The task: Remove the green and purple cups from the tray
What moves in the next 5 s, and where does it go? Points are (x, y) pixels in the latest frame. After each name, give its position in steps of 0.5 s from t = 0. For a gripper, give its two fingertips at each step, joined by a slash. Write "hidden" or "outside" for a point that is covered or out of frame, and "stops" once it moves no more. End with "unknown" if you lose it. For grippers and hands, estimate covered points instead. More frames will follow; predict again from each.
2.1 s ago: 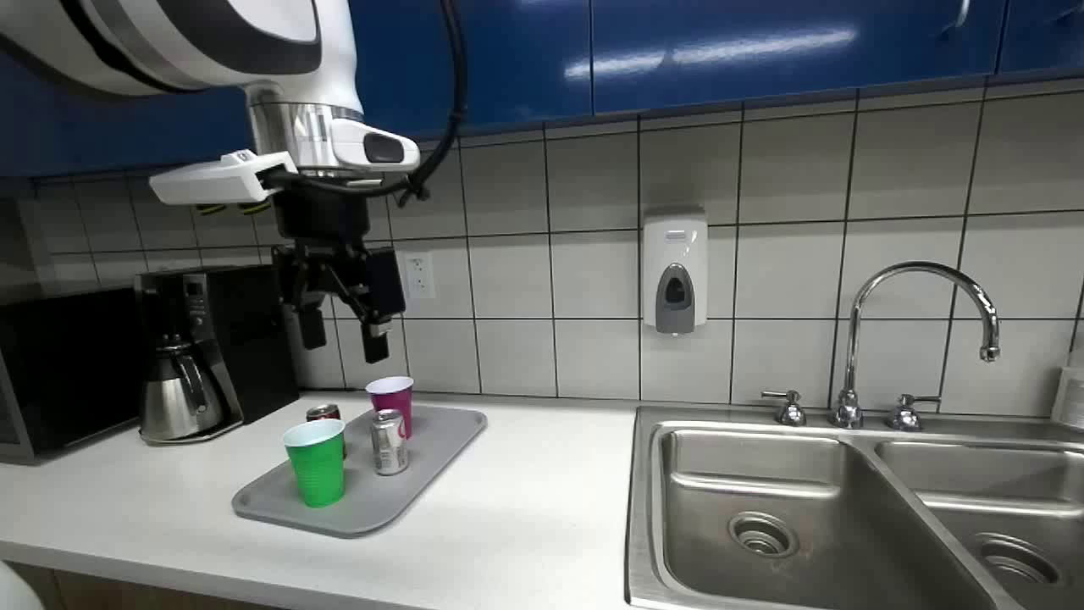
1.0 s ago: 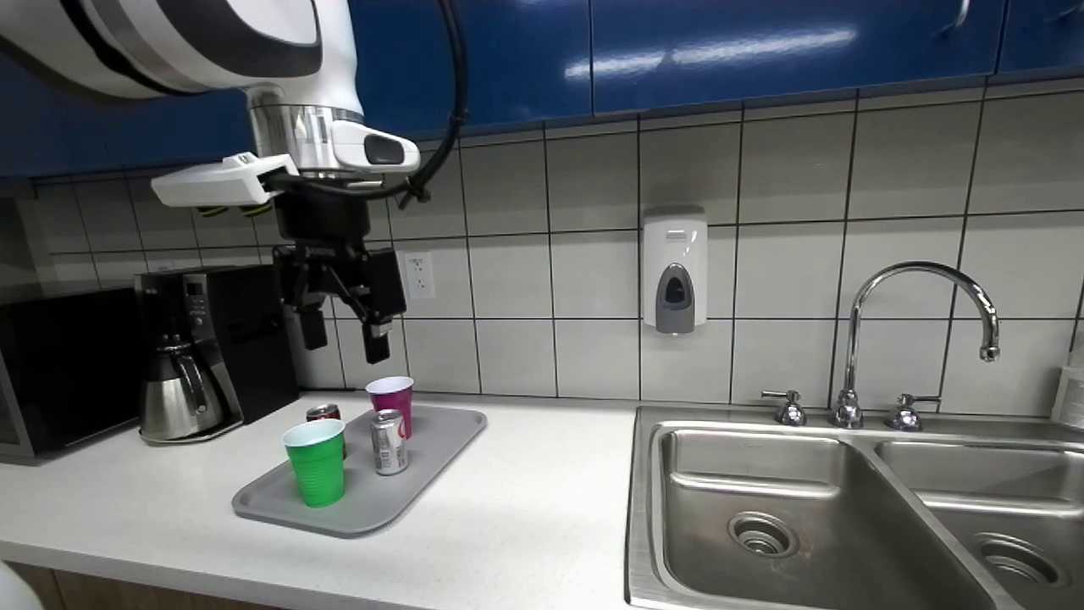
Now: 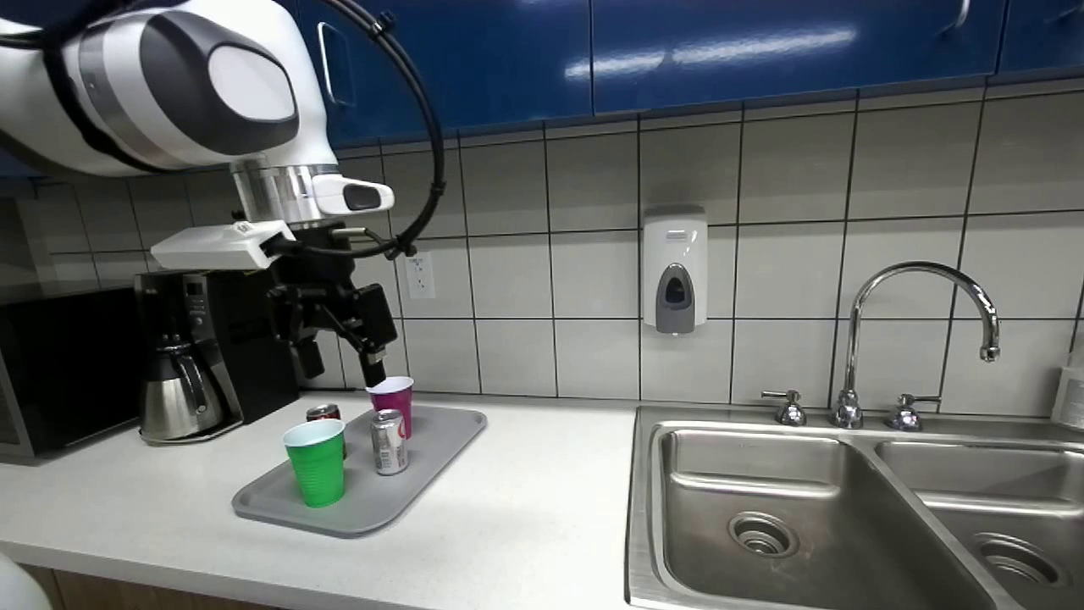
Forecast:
gripper: (379, 381)/(318, 376) (371, 390)/(316, 385) (361, 405)/(313, 396) (347, 418)/(306, 407) (345, 424)/(308, 414) (351, 422)/(319, 410) (346, 422)/(317, 409) (339, 439)/(310, 427) (337, 454)/(308, 442) (337, 463)/(314, 453) (327, 465)/(320, 461)

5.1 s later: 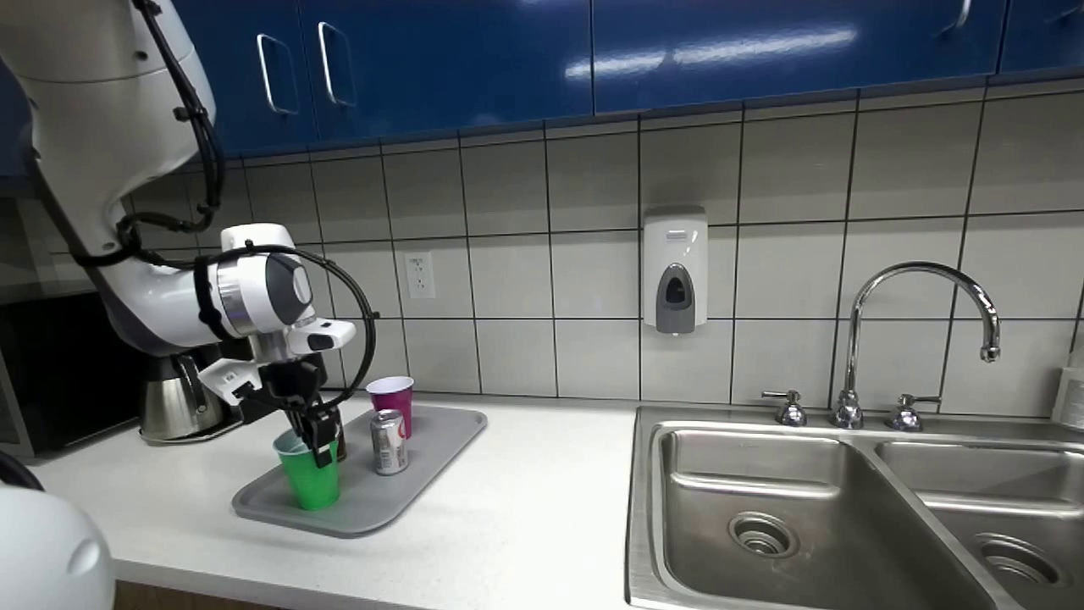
green plastic cup: (308, 466) (313, 459) (313, 441) (314, 430) (328, 433) (353, 444) (379, 458) (397, 480) (414, 501) (421, 521) (425, 522)
gripper: (326, 463)/(321, 461) (326, 450)/(325, 449) (324, 432)/(322, 431) (323, 422)/(322, 421) (336, 428)/(335, 427) (362, 436)/(361, 435) (390, 451)/(389, 450) (411, 469)/(410, 468) (424, 493)/(422, 491) (431, 510)/(426, 505) (441, 518)/(423, 495)

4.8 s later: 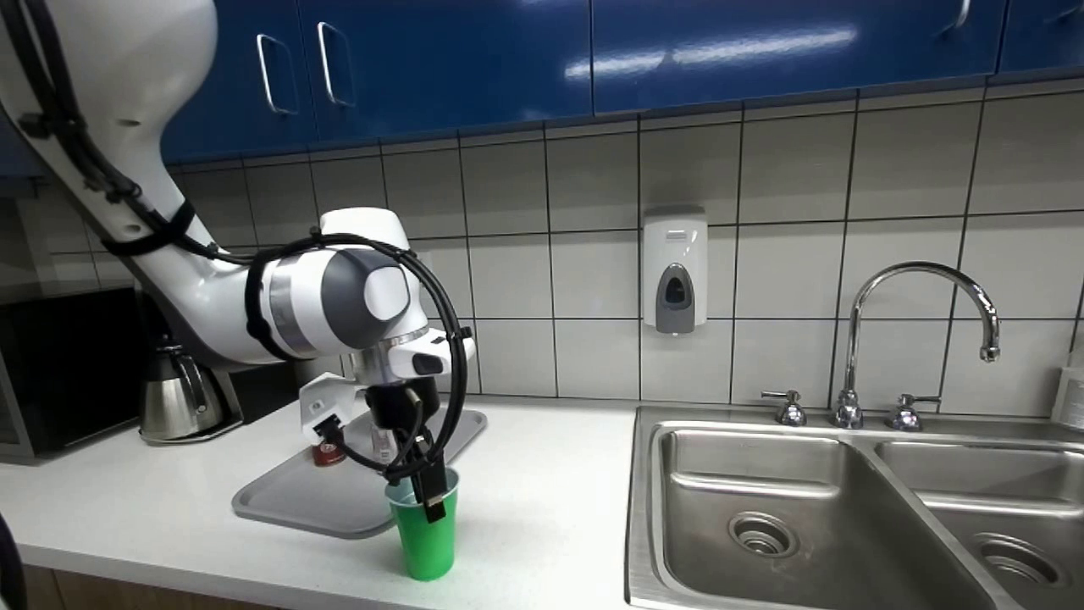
gripper: (437, 517)/(425, 501) (445, 516)/(420, 485) (448, 499)/(422, 469) (449, 455)/(421, 428) (439, 421)/(409, 398) (423, 394)/(393, 375) (416, 389)/(387, 371) (418, 388)/(389, 371) (424, 386)/(399, 369) (435, 394)/(411, 376) (456, 398)/(429, 379)

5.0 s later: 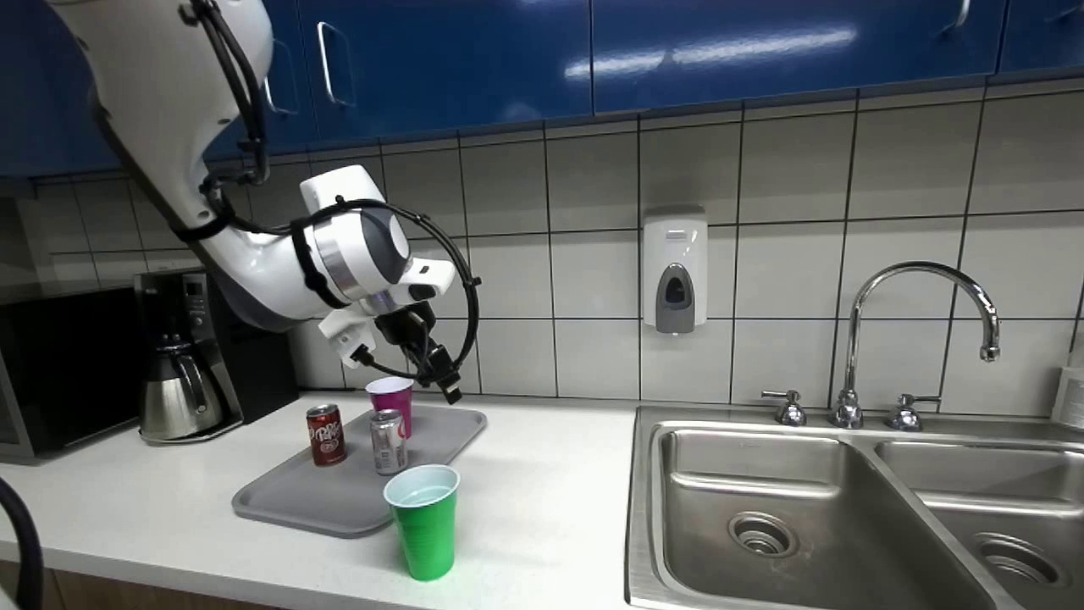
gripper: (456, 398)/(429, 379) (451, 405)/(420, 387) (448, 395)/(413, 380) (445, 384)/(407, 372) (443, 384)/(406, 373) (443, 390)/(406, 380) (445, 389)/(409, 381) (441, 387)/(404, 379) (434, 394)/(397, 387) (436, 406)/(400, 398) (430, 409)/(410, 405)

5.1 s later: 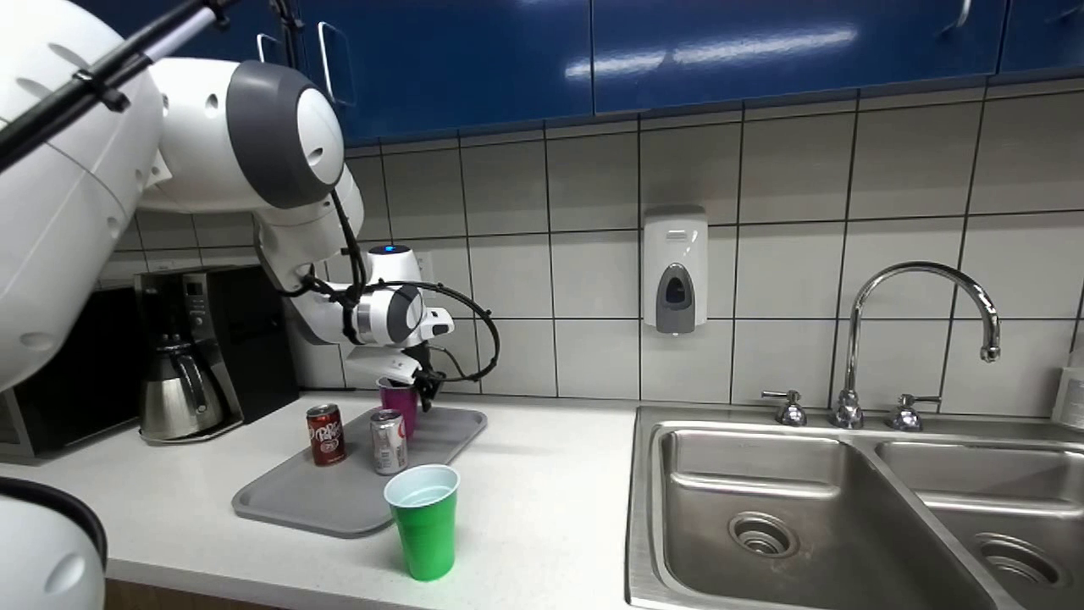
purple plastic cup: (398, 407) (405, 400) (413, 393) (422, 385) (440, 377) (458, 380) (479, 385) (491, 398) (502, 411) (510, 421) (514, 421)
gripper: (427, 409)/(413, 406) (422, 405)/(421, 405) (428, 398)/(427, 398) (440, 383)/(439, 383) (457, 376)/(456, 376) (476, 379)/(475, 379) (499, 382)/(497, 382) (513, 396)/(512, 396) (523, 410)/(522, 410) (528, 418)/(527, 418) (541, 422)/(522, 417)

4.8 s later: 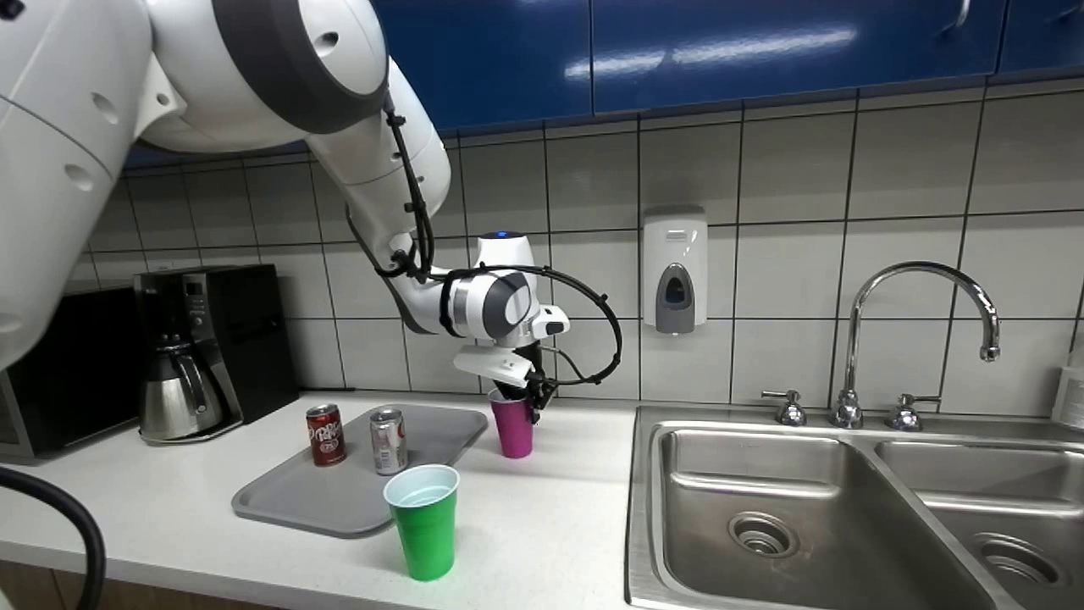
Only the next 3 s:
gripper: (535, 422)/(525, 419) (550, 421)/(517, 412) (558, 404)/(518, 394) (559, 387)/(517, 379) (547, 366)/(504, 359) (524, 348)/(480, 342) (490, 339)/(444, 334)

